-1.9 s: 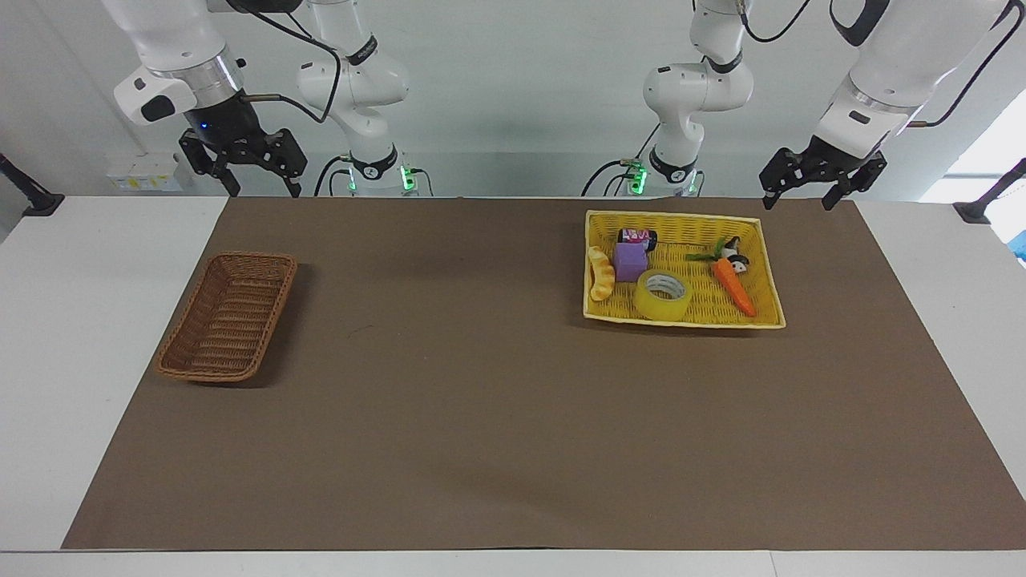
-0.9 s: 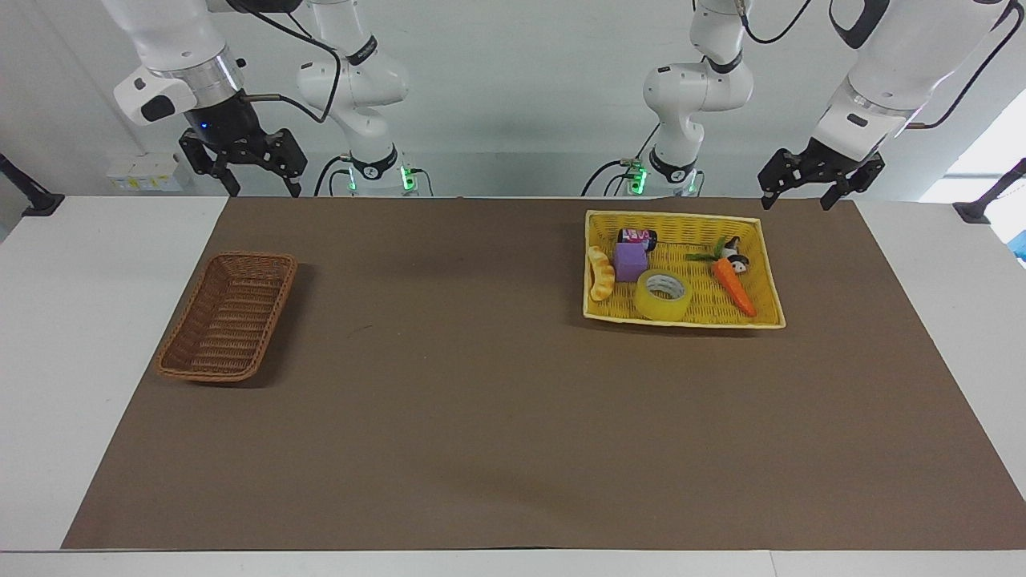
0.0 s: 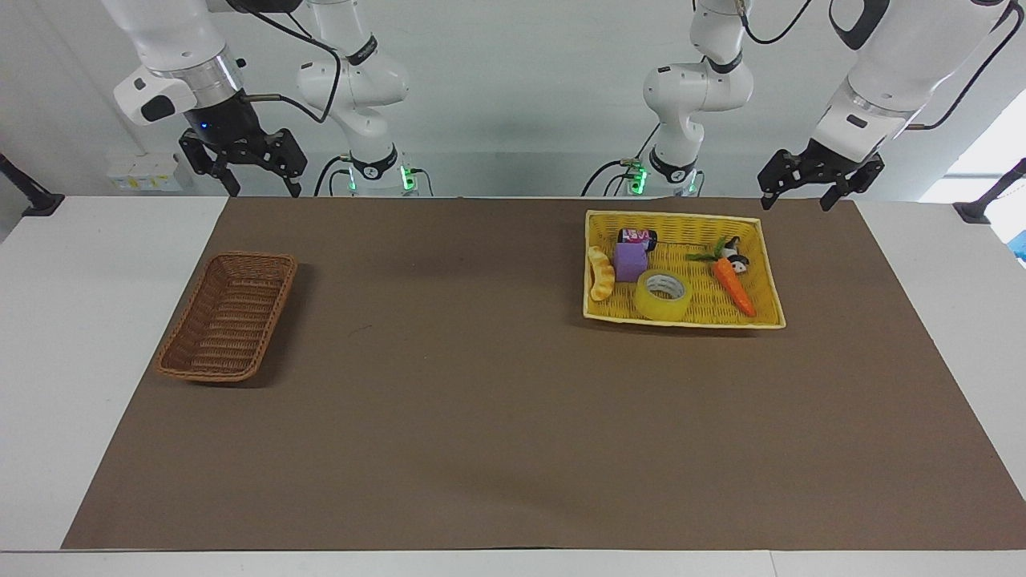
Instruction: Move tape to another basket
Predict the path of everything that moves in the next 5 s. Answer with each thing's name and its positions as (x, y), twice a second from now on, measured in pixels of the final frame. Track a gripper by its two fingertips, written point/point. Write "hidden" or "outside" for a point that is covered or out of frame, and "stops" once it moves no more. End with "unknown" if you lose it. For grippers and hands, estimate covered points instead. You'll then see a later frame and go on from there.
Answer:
robot's left gripper: (768, 205)/(823, 206) (767, 205)/(822, 206) (766, 205)/(821, 206) (778, 206)/(833, 205) (769, 213)/(822, 213) (736, 272)/(783, 272) (731, 276)/(777, 276) (690, 302)/(732, 304) (679, 299)/(718, 301) (678, 299)/(695, 300) (688, 291)/(697, 292)

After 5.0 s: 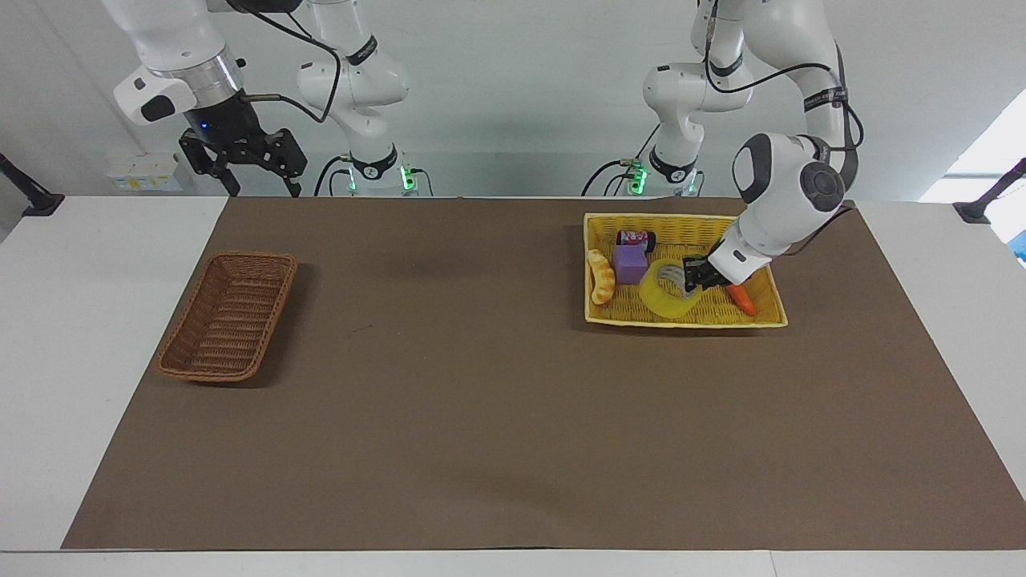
yellow tape roll: (670, 288) (682, 279) (630, 273) (575, 266) (527, 253) (500, 235) stops
robot's left gripper: (690, 290)/(699, 290) (704, 279)/(714, 279) (657, 274)/(667, 273) (594, 262)/(604, 261) (549, 253)/(559, 252) (517, 233)/(527, 232) stops
robot's right gripper: (238, 192)/(295, 193) (238, 192)/(295, 193) (238, 192)/(295, 193) (238, 192)/(295, 193) (238, 192)/(295, 193) (239, 192)/(295, 193) (287, 194)/(342, 189) (378, 229)/(425, 213) (439, 233)/(475, 211) (457, 244)/(492, 220) (463, 246)/(494, 223)

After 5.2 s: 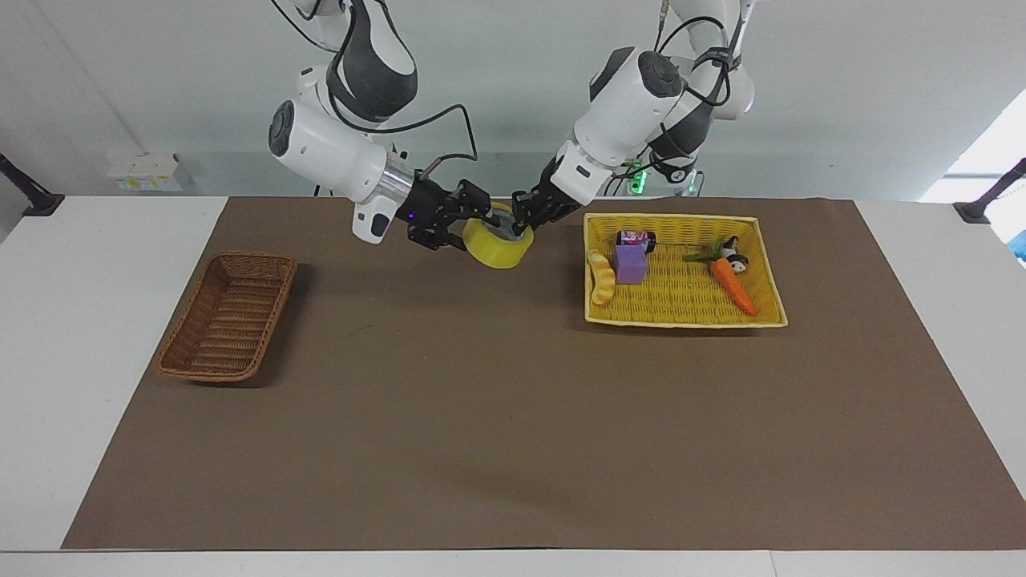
yellow tape roll: (499, 234) (492, 234) (445, 237) (322, 259) (239, 260) (226, 278) (227, 291) (230, 299) (225, 304) stops
robot's left gripper: (516, 233)/(525, 232) (511, 231)/(523, 231) (523, 223)/(551, 223) (577, 232)/(604, 230) (668, 262)/(710, 262) (734, 228)/(789, 232) (764, 209)/(820, 212) (773, 208)/(829, 210) stops
robot's right gripper: (466, 245)/(497, 223) (478, 243)/(490, 235) (438, 248)/(438, 248) (318, 269)/(318, 269) (225, 264)/(225, 264) (215, 286)/(215, 286) (220, 298)/(220, 298) (217, 304)/(232, 299) (171, 307)/(204, 300) (159, 284)/(210, 284) (193, 212)/(247, 218)

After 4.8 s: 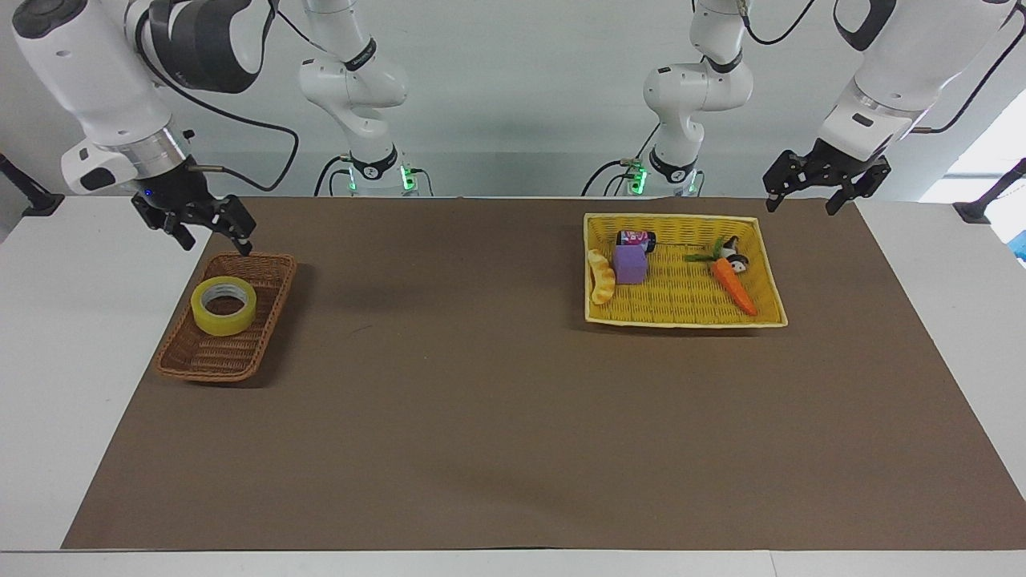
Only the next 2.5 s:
robot's right gripper: (193, 245)/(246, 250) (193, 177)/(248, 182) (218, 180)/(272, 186) stops

